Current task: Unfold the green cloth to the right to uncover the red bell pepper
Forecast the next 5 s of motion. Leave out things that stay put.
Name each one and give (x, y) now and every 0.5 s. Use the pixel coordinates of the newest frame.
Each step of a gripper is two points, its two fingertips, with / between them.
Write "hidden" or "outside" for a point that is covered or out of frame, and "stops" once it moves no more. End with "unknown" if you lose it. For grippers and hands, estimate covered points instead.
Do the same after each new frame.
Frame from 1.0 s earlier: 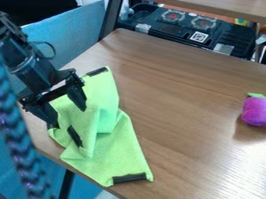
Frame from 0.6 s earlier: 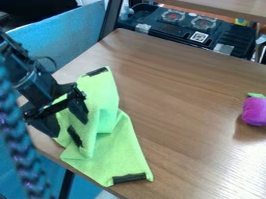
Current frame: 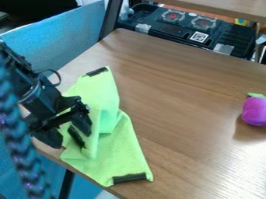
green cloth: (100, 130) (100, 129) (100, 128) (99, 128) (92, 123) (97, 118) (104, 114) (111, 110) (126, 107) (135, 104) (142, 106)
red bell pepper: hidden hidden hidden hidden (91, 104) (94, 101) (95, 100) (99, 100) (113, 99) (120, 98) (126, 97)
black robot gripper: (59, 148)/(89, 136) (61, 153)/(91, 141) (71, 150)/(84, 146) (75, 140)/(82, 138) (82, 106)/(89, 103) (118, 90)/(125, 86) (142, 87)/(149, 83) (158, 88)/(165, 84) (175, 85)/(181, 81) (183, 83)/(192, 78) (191, 85)/(211, 72)

